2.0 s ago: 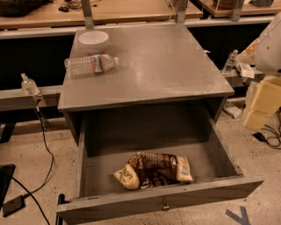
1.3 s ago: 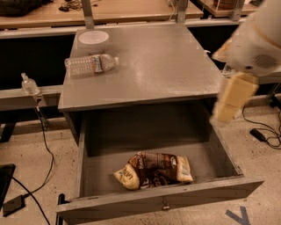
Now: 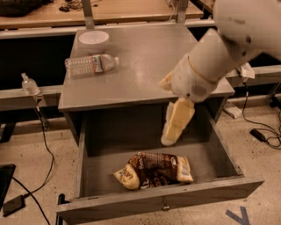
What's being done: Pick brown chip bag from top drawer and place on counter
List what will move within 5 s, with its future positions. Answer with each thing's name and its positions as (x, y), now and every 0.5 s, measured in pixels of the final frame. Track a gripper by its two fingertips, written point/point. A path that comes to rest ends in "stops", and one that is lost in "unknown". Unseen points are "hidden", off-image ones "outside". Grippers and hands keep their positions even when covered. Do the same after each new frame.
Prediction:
brown chip bag: (155, 171) (155, 171) (155, 171) (155, 171) (155, 171) (151, 168) (145, 167) (152, 158) (163, 132) (174, 105) (176, 91)
robot gripper: (166, 143)/(159, 84) (162, 175)/(159, 118) (158, 182)/(159, 127) (158, 179)/(159, 129) (155, 173)/(158, 135) (151, 162)/(153, 148) (148, 157)/(149, 149) (155, 147)/(156, 138) (167, 120)/(169, 110) (179, 94)/(181, 83) (180, 80)/(183, 68)

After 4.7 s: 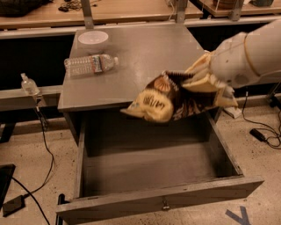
brown chip bag: (177, 96) (175, 89) (173, 81) (170, 72) (165, 64) (162, 59) (165, 54) (166, 50) (167, 57) (166, 55) (165, 55)
robot gripper: (183, 85)/(185, 73) (179, 77)/(182, 66) (175, 69)/(178, 58) (172, 60)/(175, 49) (167, 53)/(169, 42) (166, 48)/(167, 39) (171, 44)/(172, 36) (171, 42)/(173, 33) (169, 46)/(171, 35) (170, 61)/(173, 16) (176, 62)/(182, 5)

